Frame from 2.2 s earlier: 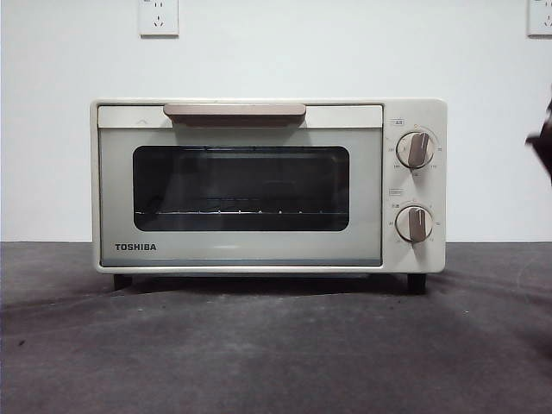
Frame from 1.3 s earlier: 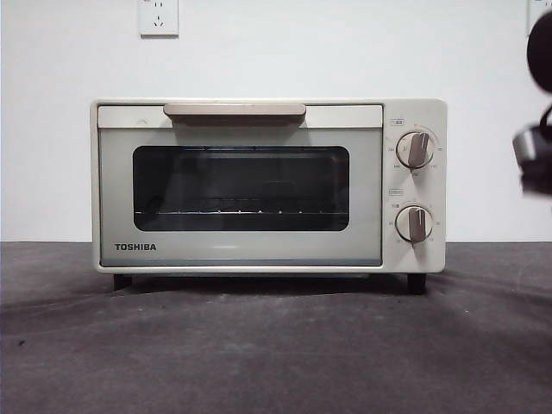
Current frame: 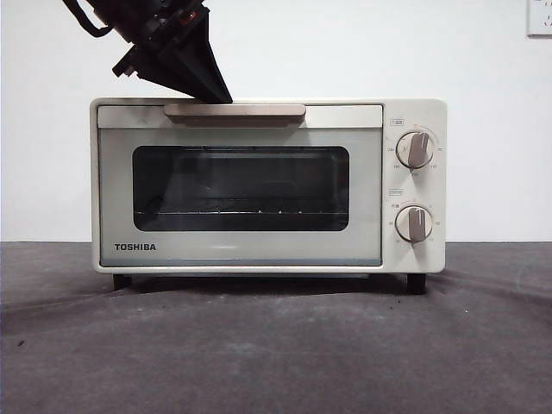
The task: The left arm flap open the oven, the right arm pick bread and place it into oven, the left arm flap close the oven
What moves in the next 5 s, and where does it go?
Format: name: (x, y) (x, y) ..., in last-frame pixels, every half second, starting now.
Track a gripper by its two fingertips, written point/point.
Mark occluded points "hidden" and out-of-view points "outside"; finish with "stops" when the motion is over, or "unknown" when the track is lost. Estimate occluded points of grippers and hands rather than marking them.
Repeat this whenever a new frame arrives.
toaster oven door with brown handle: (241, 185) (239, 184) (234, 192) (229, 213) (224, 228) (226, 290) stops
golden bread roll: hidden hidden hidden hidden hidden hidden hidden (336, 87) (280, 159) (274, 180) (284, 181)
left gripper: (223, 106)/(231, 102) (222, 109)/(229, 103) (223, 151)/(232, 144) (204, 214)/(213, 207) (199, 250)/(210, 242) (173, 248)/(184, 240) outside outside outside outside outside
right gripper: outside outside outside outside outside outside outside (304, 72)/(347, 85) (263, 144)/(291, 155) (263, 165)/(286, 176) (274, 166)/(295, 177)

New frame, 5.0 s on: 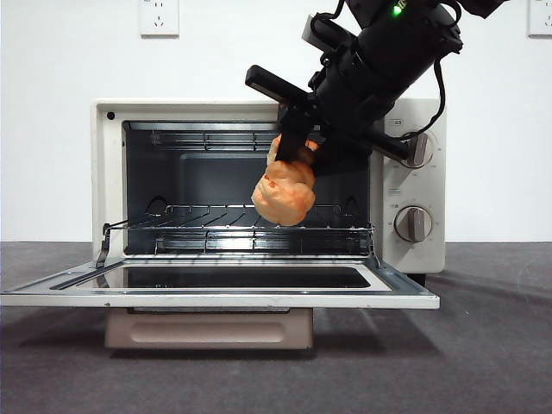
toaster oven door with brown handle: (226, 290) (226, 290) (226, 290) (226, 290) (226, 290) (226, 290) (227, 289) (230, 285) (234, 256) (237, 198) (241, 183)
golden bread roll: (285, 181) (273, 199) (273, 199) (273, 199) (273, 199) (273, 199) (274, 199) (277, 198) (279, 193) (278, 183) (277, 188)
left gripper: outside outside outside outside (20, 138)/(34, 131) outside outside (3, 330)/(11, 323) (29, 290)/(40, 282) (84, 199)/(89, 194) (108, 114)/(110, 109)
right gripper: (274, 166)/(295, 177) (248, 159)/(312, 185) (253, 122)/(324, 161) (278, 45)/(355, 104) outside outside outside outside outside outside outside

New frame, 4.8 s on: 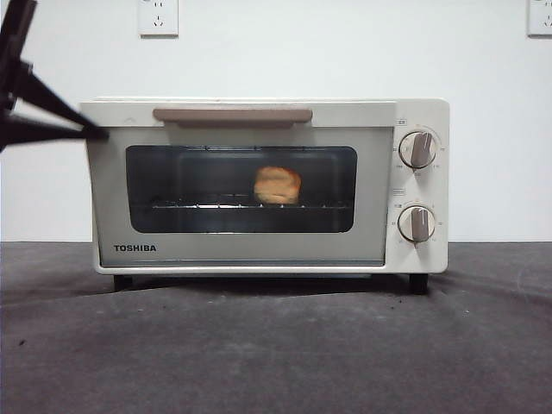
left gripper: (106, 137)/(108, 133) (111, 74)/(113, 68) (114, 3)/(116, 0) outside outside outside outside outside outside outside outside

